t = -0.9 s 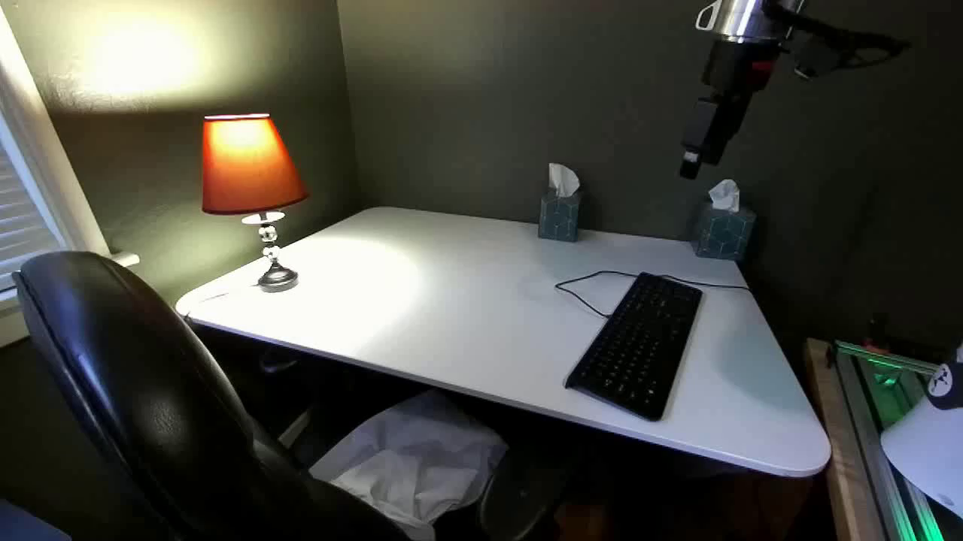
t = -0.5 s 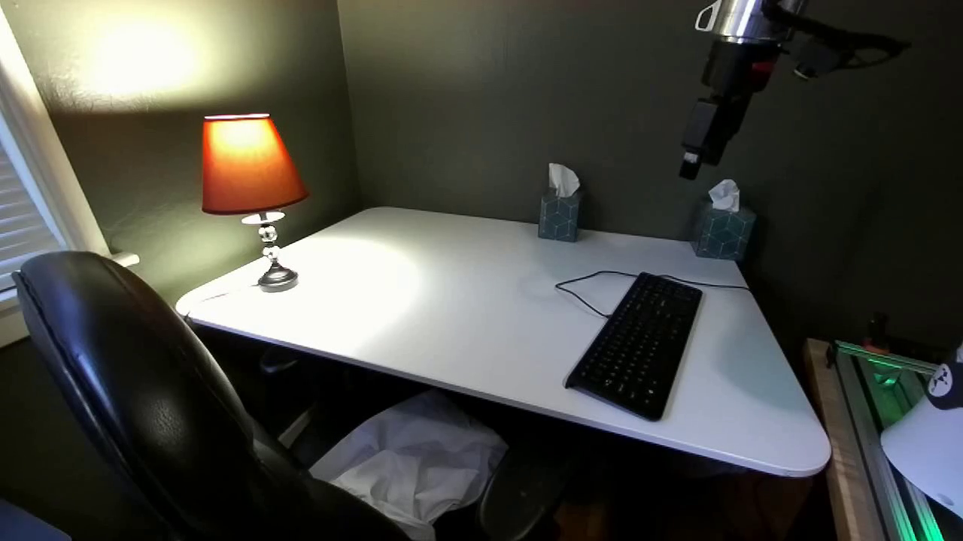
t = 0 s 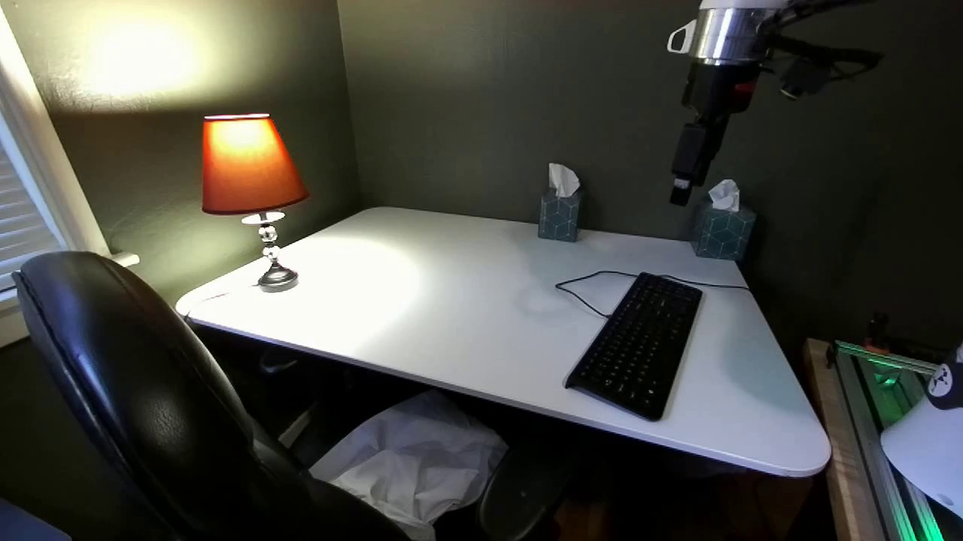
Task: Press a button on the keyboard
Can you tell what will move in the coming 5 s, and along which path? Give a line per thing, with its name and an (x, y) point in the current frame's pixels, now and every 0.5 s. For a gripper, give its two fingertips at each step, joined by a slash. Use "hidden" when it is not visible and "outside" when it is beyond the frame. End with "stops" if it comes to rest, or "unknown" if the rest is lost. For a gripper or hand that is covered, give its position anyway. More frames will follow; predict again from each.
gripper: (694, 185)/(679, 204) (690, 245)/(682, 270) (676, 291)/(674, 307) (663, 321)/(662, 322) (658, 334)/(658, 334) (654, 348)/(654, 348) (652, 364)/(652, 365) (646, 367)/(646, 367) (642, 367)/(642, 367) stops

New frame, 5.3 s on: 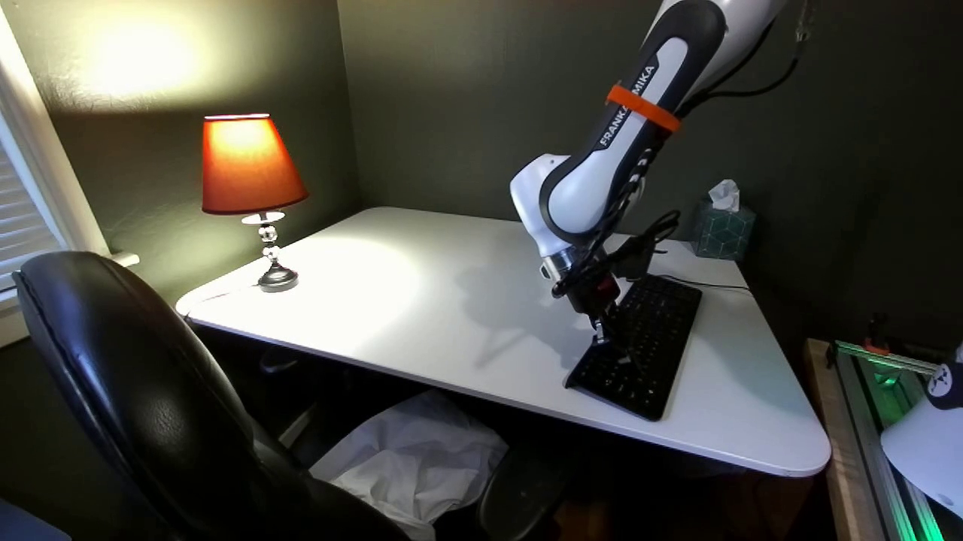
gripper: (635, 371)/(634, 371) (632, 371)/(632, 371) (633, 371)/(633, 371) (633, 370)/(633, 370) (631, 367)/(631, 368) (630, 364)/(629, 365) (633, 367)/(633, 367) (635, 370)/(635, 370) (635, 369)/(635, 370) (634, 361)/(633, 362) (631, 338)/(627, 353)

